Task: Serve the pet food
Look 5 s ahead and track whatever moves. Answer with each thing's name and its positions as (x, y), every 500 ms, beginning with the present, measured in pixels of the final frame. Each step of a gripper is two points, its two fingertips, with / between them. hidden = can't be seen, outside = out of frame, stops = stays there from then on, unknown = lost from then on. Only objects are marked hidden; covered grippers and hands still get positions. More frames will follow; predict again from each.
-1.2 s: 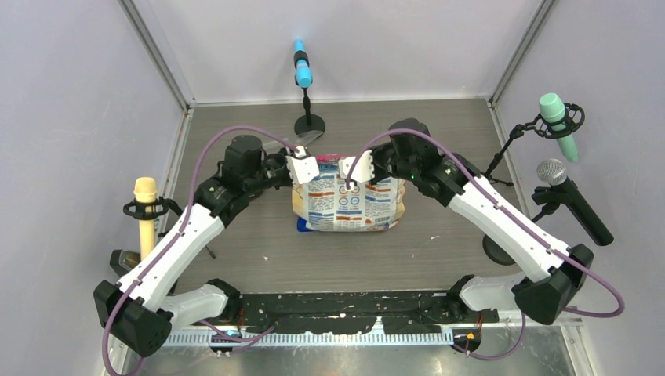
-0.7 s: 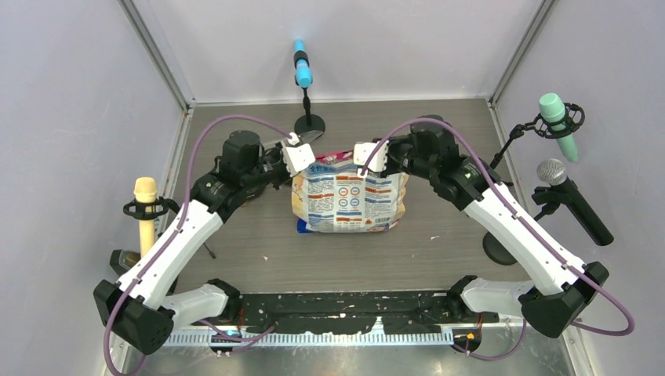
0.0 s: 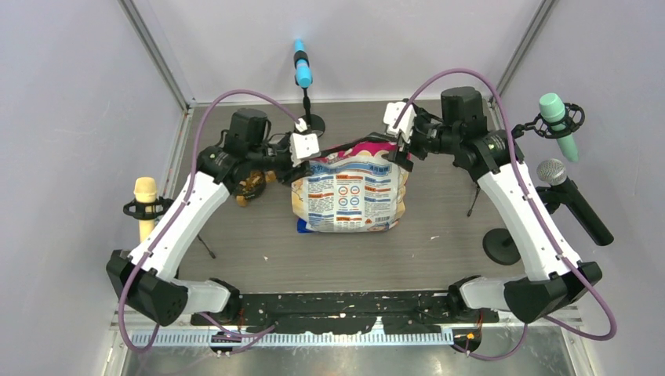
printed pet food bag: (349, 188) (349, 189) (348, 191) (348, 192) (348, 194) (348, 195) (347, 197) (347, 198) stops
robot's left gripper: (312, 159)/(315, 173) (308, 167)/(308, 168) (306, 169)/(306, 169) (305, 175)/(305, 175) (300, 162)/(300, 181) (285, 145)/(299, 179) (293, 159)/(301, 180) (296, 169)/(298, 179) (300, 171)/(300, 173) (298, 175)/(298, 175) (296, 175)/(296, 175)
robot's right gripper: (386, 157)/(394, 125) (389, 167)/(390, 143) (394, 158)/(394, 158) (394, 162)/(394, 162) (399, 160)/(404, 137) (378, 126)/(392, 100) (324, 155)/(331, 126) (316, 181)/(316, 151) (322, 184)/(321, 154) (326, 168)/(326, 167) (333, 175)/(330, 150)

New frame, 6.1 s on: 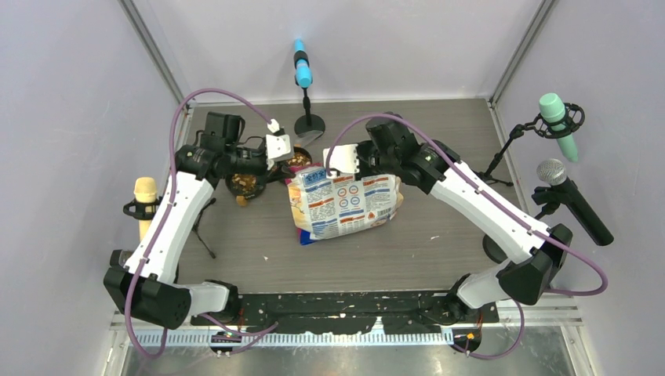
printed pet food bag: (344, 203) (343, 197) (343, 192) (344, 189) (346, 186) (349, 184) (352, 182) (355, 180) (358, 177) (361, 175) (364, 173)
robot's right gripper: (363, 154)/(363, 154) (381, 145)/(382, 137) (403, 141)/(407, 126) (377, 122)/(392, 97) (332, 149)/(337, 124) (313, 168)/(313, 153) (307, 170)/(305, 160) (302, 169)/(301, 162) (302, 165)/(302, 164) (308, 161)/(308, 160) (321, 156)/(321, 155)

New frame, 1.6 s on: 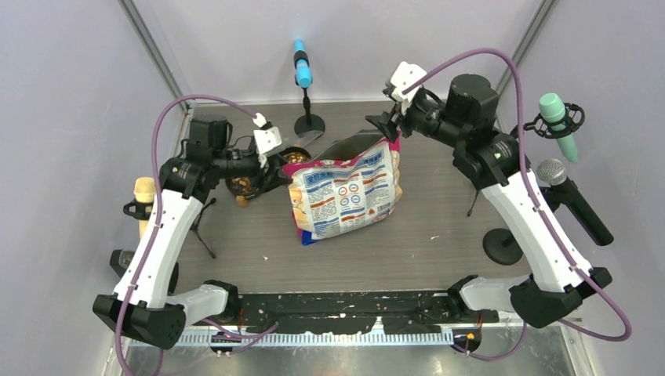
printed pet food bag: (344, 188) (347, 186) (350, 183) (353, 181) (356, 179) (359, 177) (362, 174) (365, 172) (368, 170) (371, 168) (374, 165)
robot's left gripper: (289, 165)/(294, 179) (294, 166)/(296, 171) (296, 171)/(296, 171) (296, 173)/(296, 173) (297, 172)/(297, 172) (295, 169)/(295, 169) stops
robot's right gripper: (367, 116)/(382, 92) (325, 156)/(327, 138) (312, 172)/(310, 155) (306, 168)/(304, 160) (301, 168)/(300, 164) (303, 164)/(303, 164) (311, 160)/(310, 160) (322, 154)/(322, 154) (334, 149)/(334, 149) (355, 139)/(355, 138) (365, 135)/(365, 135)

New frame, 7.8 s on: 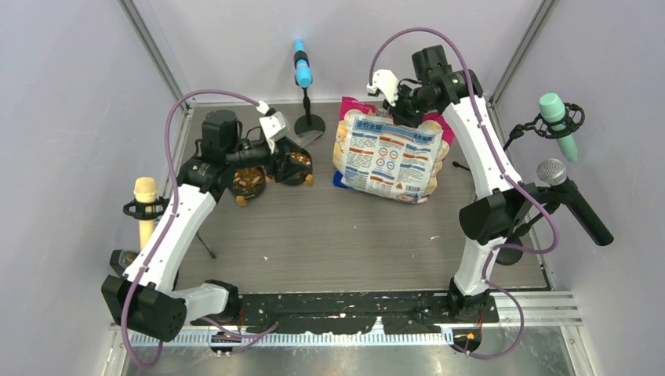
printed pet food bag: (391, 153) (391, 160) (391, 167) (389, 170) (386, 174) (379, 179) (367, 186) (360, 186) (352, 186) (345, 186) (343, 187)
robot's left gripper: (302, 150)/(309, 166) (320, 132)/(330, 149) (342, 106)/(351, 127) (364, 110)/(365, 132) (360, 133)/(360, 133) (347, 151)/(347, 151) (329, 158)/(329, 158) (321, 160)/(321, 161) (315, 159)/(315, 159) (307, 156)/(307, 156) (306, 159)/(306, 159)
robot's right gripper: (395, 122)/(395, 122) (391, 139)/(391, 139) (392, 140)/(392, 139) (391, 140)/(391, 140) (389, 143)/(389, 142) (383, 149)/(383, 148) (377, 149)/(378, 145) (391, 144)/(393, 136) (394, 145)/(395, 139) (386, 144)/(387, 140) (385, 153)/(387, 142)

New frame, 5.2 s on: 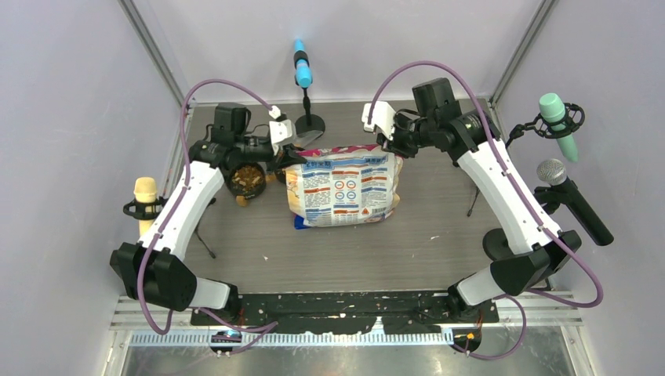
robot's left gripper: (306, 159)/(306, 159) (306, 159)/(306, 159) (304, 159)/(304, 159) (298, 146)/(303, 161) (268, 124)/(292, 148) (272, 135)/(293, 157) (289, 143)/(298, 154) (295, 158)/(297, 161) (293, 155)/(295, 158) stops
robot's right gripper: (386, 148)/(387, 142) (395, 148)/(395, 146) (398, 145)/(398, 145) (391, 149)/(408, 117) (382, 122)/(412, 96) (363, 89)/(384, 67) (311, 135)/(316, 114) (303, 148)/(305, 137) (304, 154)/(308, 136) (304, 153)/(306, 142) (306, 150)/(306, 149)

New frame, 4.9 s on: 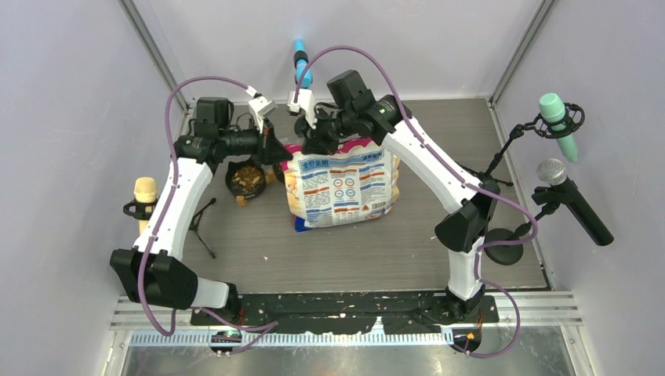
printed pet food bag: (341, 184) (341, 184) (340, 185) (340, 184) (341, 183) (354, 172) (371, 160) (374, 158) (374, 159) (362, 171) (347, 180)
robot's left gripper: (292, 155)/(292, 155) (292, 151)/(292, 151) (291, 151)/(291, 151) (291, 151)/(291, 151) (290, 153)/(290, 153) (282, 152)/(282, 152) (302, 130)/(313, 144) (330, 114)/(339, 125) (339, 119)/(339, 119) (331, 141)/(331, 141) (307, 154)/(307, 154)
robot's right gripper: (306, 151)/(306, 150) (315, 146)/(315, 146) (334, 143)/(334, 143) (347, 138)/(347, 138) (357, 131)/(357, 131) (385, 118)/(385, 118) (376, 132)/(381, 104) (361, 133)/(368, 103) (364, 130)/(372, 102) (354, 136)/(359, 109) (332, 147)/(332, 121)

